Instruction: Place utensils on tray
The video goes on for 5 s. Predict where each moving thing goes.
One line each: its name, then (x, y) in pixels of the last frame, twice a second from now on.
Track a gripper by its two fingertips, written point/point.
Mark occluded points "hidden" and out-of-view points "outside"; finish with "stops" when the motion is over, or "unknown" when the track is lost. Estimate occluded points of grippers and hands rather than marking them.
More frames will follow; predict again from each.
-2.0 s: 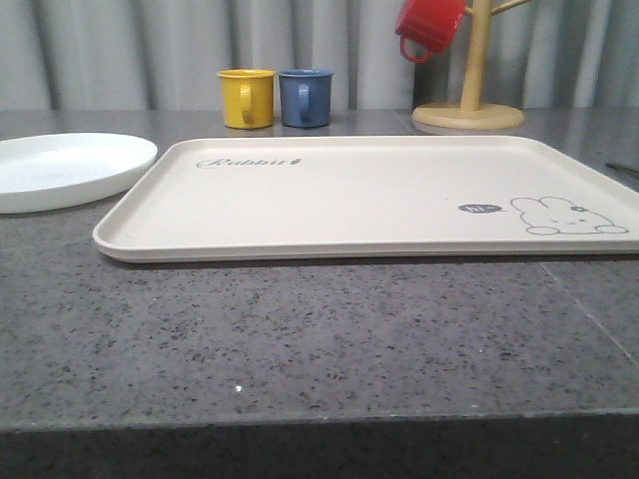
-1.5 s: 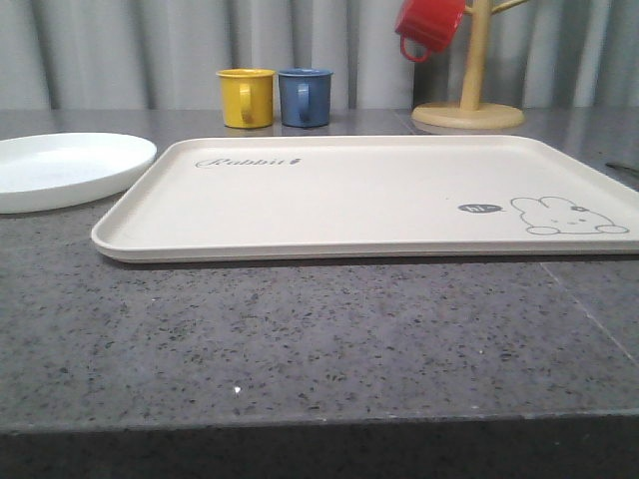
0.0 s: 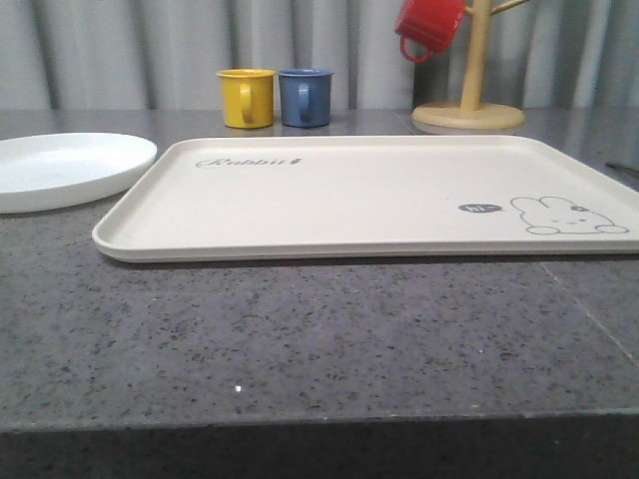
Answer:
white plate: (50, 173) (50, 173) (50, 173) (51, 172) (81, 125) (197, 97) (273, 170) (279, 192) stops
left gripper: outside outside outside outside outside (113, 84)/(101, 94) (193, 149)/(179, 158) (198, 101)/(163, 115) outside outside outside

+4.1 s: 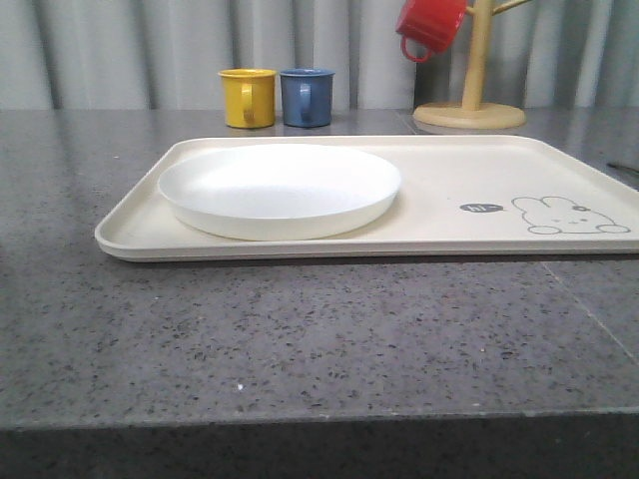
metal fork: (627, 170) (627, 170) (627, 170) (627, 170) (627, 170) (627, 170) (627, 170) (626, 170) (615, 171) (558, 181) (501, 190)

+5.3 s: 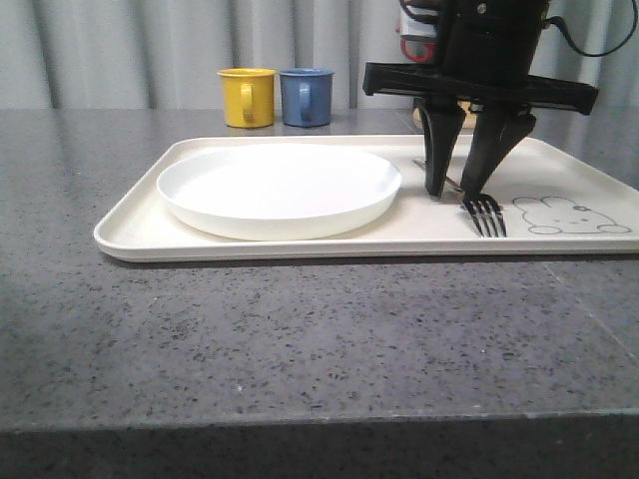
metal chopsticks: hidden hidden hidden hidden hidden (575, 146) (504, 180) (497, 194) stops
right gripper: (434, 195)/(469, 195) outside outside outside outside outside (518, 167)/(544, 171) (541, 128)/(580, 131) outside outside outside

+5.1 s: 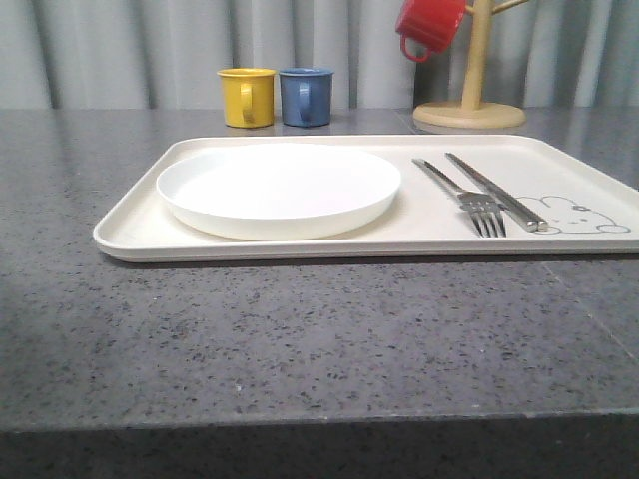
metal spoon: hidden hidden (590, 155) (560, 190) stops
right gripper: outside outside (567, 155)/(582, 159) (536, 182)/(554, 186) (525, 174)/(560, 180) outside outside outside outside outside outside

